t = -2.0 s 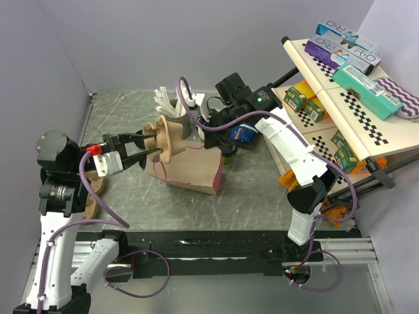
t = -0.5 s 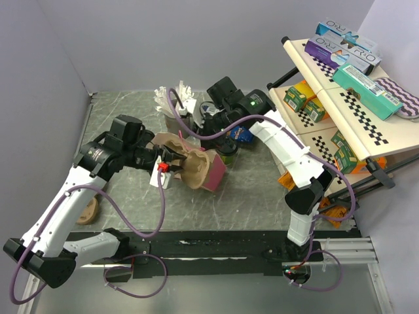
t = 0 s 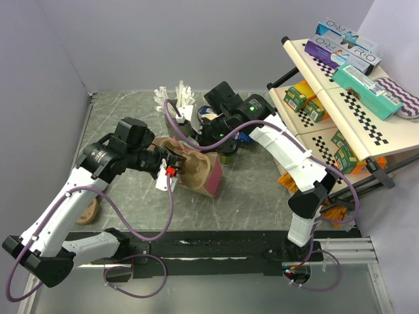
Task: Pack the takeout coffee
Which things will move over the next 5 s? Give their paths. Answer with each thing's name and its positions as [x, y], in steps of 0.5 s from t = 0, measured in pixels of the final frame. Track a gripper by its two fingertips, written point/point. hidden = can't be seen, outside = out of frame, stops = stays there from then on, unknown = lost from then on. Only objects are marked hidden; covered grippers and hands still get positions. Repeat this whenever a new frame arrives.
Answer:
robot's left gripper: [185, 161]/[182, 168] [182, 161]/[179, 168] [183, 161]/[180, 168] [184, 161]/[181, 168] [184, 160]/[182, 167] [188, 162]/[186, 169] [188, 166]/[186, 172] [190, 165]/[188, 171] [191, 168]/[189, 174] [195, 171]/[193, 178] [194, 172]/[192, 178]

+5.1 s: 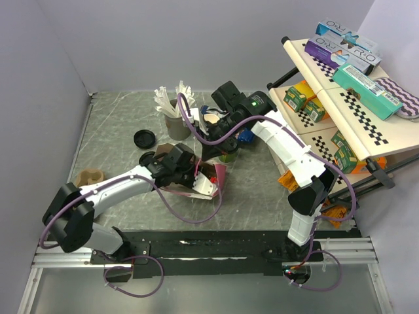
brown pulp cup carrier: hidden hidden hidden hidden [184, 177] [177, 176] [173, 172] [175, 170] [172, 173] [169, 176] [167, 179]
paper bag with pink handles: [189, 171] [189, 171] [187, 172] [185, 173] [184, 172] [180, 172] [175, 168] [173, 164] [171, 170] [168, 176] [165, 181]
robot's left gripper: [195, 171]/[193, 177] [196, 168]/[193, 179] [195, 166]/[191, 182] [192, 168]/[188, 188] [196, 167]/[193, 187] [194, 152]/[194, 173] [183, 164]/[183, 186] [189, 164]/[186, 184] [188, 156]/[184, 178] [158, 106]/[173, 127] [124, 92]/[147, 105]
robot's right gripper: [202, 160]/[202, 160] [203, 159]/[203, 159] [203, 159]/[203, 159] [199, 158]/[199, 158] [204, 155]/[204, 155] [199, 151]/[199, 151] [193, 149]/[193, 149] [195, 148]/[195, 148] [196, 144]/[196, 144] [196, 144]/[196, 144] [189, 164]/[189, 164]

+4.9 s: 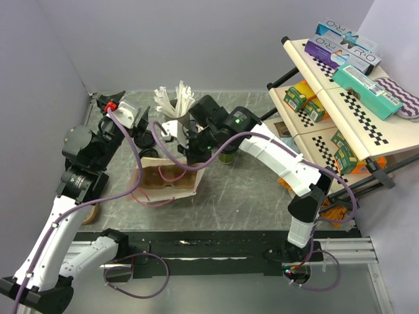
brown pulp cup carrier: [167, 178] [167, 184] [169, 193] [173, 197] hidden hidden hidden hidden hidden hidden hidden
paper bag with pink handles: [166, 181] [164, 186] [168, 195] [172, 186] [171, 181] [169, 179] [169, 179] [167, 179] [164, 178] [155, 155] [152, 135]
robot's left gripper: [126, 92]/[149, 106] [121, 95]/[144, 107] [120, 97]/[144, 109] [142, 115]/[156, 141] [160, 163]/[161, 185] [150, 164]/[152, 192] [155, 169]/[155, 188] [152, 177]/[152, 187] [151, 172]/[151, 172] [141, 138]/[141, 138] [142, 136]/[142, 136]
robot's right gripper: [189, 162]/[189, 162] [185, 178]/[185, 178] [184, 183]/[184, 183] [185, 155]/[185, 155] [189, 155]/[189, 155] [189, 155]/[189, 155] [185, 154]/[186, 143] [178, 155]/[179, 144] [177, 145]/[177, 145] [170, 109]/[170, 109] [169, 96]/[169, 96]

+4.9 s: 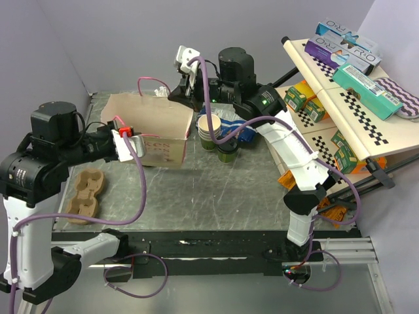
paper bag with pink handles: [149, 130] [158, 148] [172, 168] [177, 174] [177, 172] [178, 169] [169, 150] [161, 131] [162, 133] [162, 140] [163, 146]
robot's left gripper: [141, 135]/[141, 135] [144, 144]/[144, 144] [138, 142]/[146, 173] [147, 145]/[155, 173] [158, 160]/[160, 184] [162, 171]/[162, 171] [152, 143]/[152, 143] [147, 136]/[147, 136] [147, 139]/[147, 139] [147, 143]/[147, 143] [147, 145]/[147, 145]
robot's right gripper: [168, 96]/[168, 96] [170, 104]/[170, 104] [175, 128]/[182, 105] [181, 138]/[186, 115] [179, 145]/[181, 124] [171, 138]/[171, 138] [166, 112]/[166, 112] [162, 90]/[162, 90] [162, 91]/[162, 91] [161, 95]/[161, 95] [161, 98]/[161, 98]

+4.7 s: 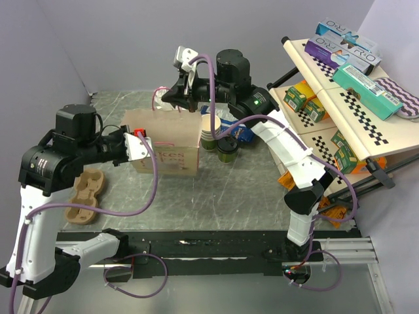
brown pulp cup carrier: hidden hidden hidden hidden hidden hidden hidden [167, 179] [167, 183] [166, 189] [166, 195]
paper bag with pink handles: [162, 142] [164, 149] [166, 155] [166, 155] [166, 155] [166, 155] [164, 160] [162, 171] [162, 181] [162, 191] [162, 200]
robot's left gripper: [147, 144]/[147, 144] [148, 145]/[148, 145] [142, 128]/[151, 159] [140, 123]/[151, 153] [145, 145]/[156, 171] [137, 117]/[156, 139] [125, 106]/[149, 124] [116, 105]/[142, 119] [112, 110]/[139, 120] [118, 113]/[143, 123] [128, 117]/[150, 134]
robot's right gripper: [161, 98]/[161, 98] [161, 99]/[161, 99] [159, 114]/[165, 88] [163, 125]/[167, 101] [168, 137]/[171, 116] [170, 137]/[174, 119] [175, 134]/[175, 134] [177, 158]/[177, 158] [173, 171]/[173, 171] [175, 183]/[175, 183] [176, 177]/[176, 177]

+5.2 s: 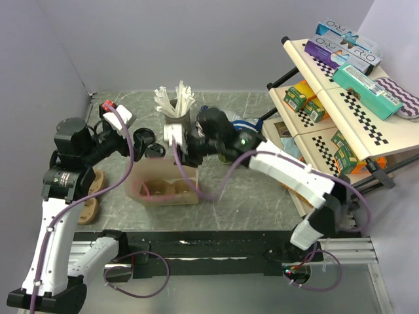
paper bag with pink handles: [162, 182] [162, 175] [162, 174] [162, 168] [158, 157] [156, 134] [158, 126] [156, 144] [151, 170] [148, 190] [147, 191]
robot's left gripper: [131, 119]/[152, 138] [148, 126]/[162, 146] [155, 131]/[163, 151] [161, 147]/[163, 151] [159, 133]/[159, 133] [145, 108]/[145, 108] [144, 98]/[144, 98] [146, 99]/[146, 99] [151, 115]/[152, 117] [149, 116]/[163, 135] [124, 108]/[147, 131]
robot's right gripper: [174, 163]/[174, 154] [187, 162]/[188, 140] [181, 169]/[178, 150] [172, 178]/[170, 169] [174, 166]/[174, 166] [175, 133]/[175, 133] [173, 128]/[173, 128] [173, 129]/[173, 129] [170, 146]/[170, 146] [184, 161]/[187, 134] [176, 158]/[178, 132]

